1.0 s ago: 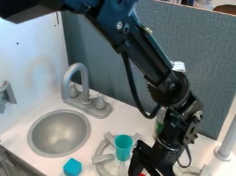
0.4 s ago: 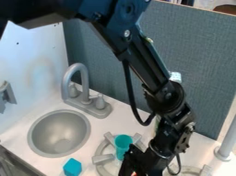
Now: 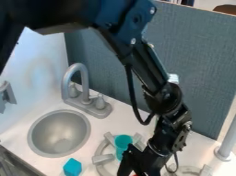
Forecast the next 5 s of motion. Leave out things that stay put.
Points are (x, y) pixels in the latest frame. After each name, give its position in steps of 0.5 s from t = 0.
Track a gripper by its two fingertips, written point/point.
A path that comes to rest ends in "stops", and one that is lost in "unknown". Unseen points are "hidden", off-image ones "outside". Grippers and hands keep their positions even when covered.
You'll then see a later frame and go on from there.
red plastic object: (140, 175) (140, 175) (140, 175) (141, 175) (145, 174) (148, 172) (152, 170) (179, 170) (196, 172) (199, 175) hidden
black robot gripper: (119, 175)/(146, 175) (121, 175)/(147, 175) (115, 175)/(140, 175) (117, 175)/(141, 175) (126, 174)/(147, 175) (134, 172)/(153, 175) (142, 170)/(159, 175) (169, 169)/(185, 175) (185, 171)/(202, 175) (186, 175)/(204, 175) (184, 175)/(208, 175)

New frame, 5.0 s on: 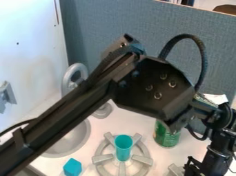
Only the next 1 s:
black robot gripper: (184, 175)/(208, 175) (173, 175)/(201, 175) (145, 166)/(172, 175)

